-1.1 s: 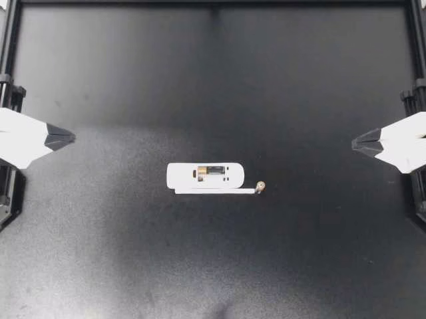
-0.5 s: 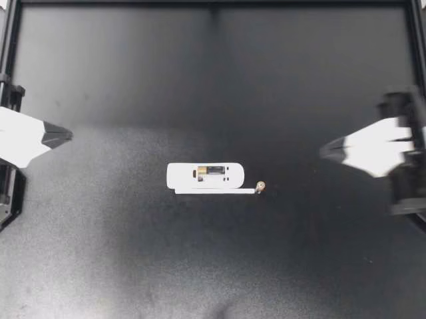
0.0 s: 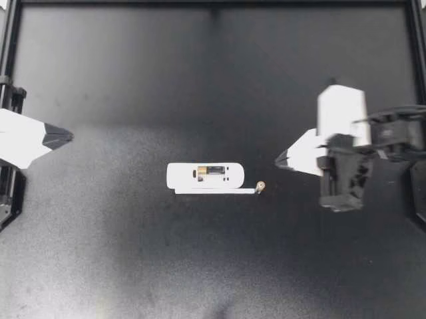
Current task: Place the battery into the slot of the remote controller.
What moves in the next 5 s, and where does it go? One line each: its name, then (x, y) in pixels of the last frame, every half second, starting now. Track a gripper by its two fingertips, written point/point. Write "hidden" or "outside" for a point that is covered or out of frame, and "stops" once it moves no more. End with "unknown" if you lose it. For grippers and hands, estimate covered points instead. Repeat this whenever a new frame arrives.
black and copper battery: (260, 187) (260, 187) (260, 187) (260, 187) (260, 187) (259, 188) (252, 187) (237, 179) (225, 172) (220, 172) (218, 173)
robot's left gripper: (60, 137)/(60, 137) (64, 138)/(64, 139) (66, 141)/(66, 141) (66, 141)/(66, 141) (66, 141)/(66, 141) (67, 142)/(67, 142) (73, 144)/(73, 144) (142, 151)/(142, 151) (171, 163)/(171, 163) (176, 167)/(176, 167) (175, 169)/(175, 169)
robot's right gripper: (286, 159)/(286, 159) (271, 169)/(271, 162) (266, 186)/(268, 156) (265, 191)/(267, 162) (263, 193)/(265, 165) (265, 190)/(266, 173) (264, 188)/(265, 177) (245, 181)/(246, 170) (238, 168)/(239, 157) (232, 170)/(233, 160) (229, 171)/(230, 161)

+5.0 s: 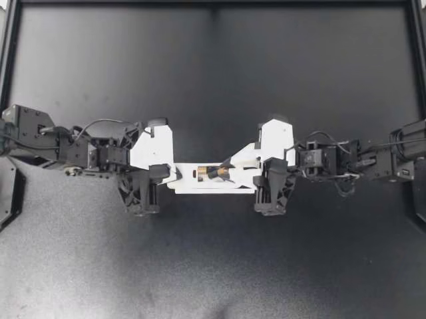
black and copper battery: (218, 173) (213, 175) stops
robot's left gripper: (175, 169)/(175, 169) (175, 169)/(175, 169) (175, 169)/(175, 169) (175, 169)/(175, 169) (175, 169)/(175, 169) (175, 169)/(175, 169) (175, 169)/(175, 169) (175, 169)/(175, 169) (178, 169)/(178, 169) (204, 163)/(204, 163) (211, 167)/(211, 167)
robot's right gripper: (229, 171)/(230, 161) (226, 174)/(227, 164) (226, 176)/(227, 166) (221, 179)/(224, 155) (233, 162)/(240, 157) (242, 164)/(243, 164) (235, 167)/(237, 167) (231, 171)/(232, 171) (232, 171)/(234, 170) (257, 164)/(258, 163) (259, 164)/(260, 162)

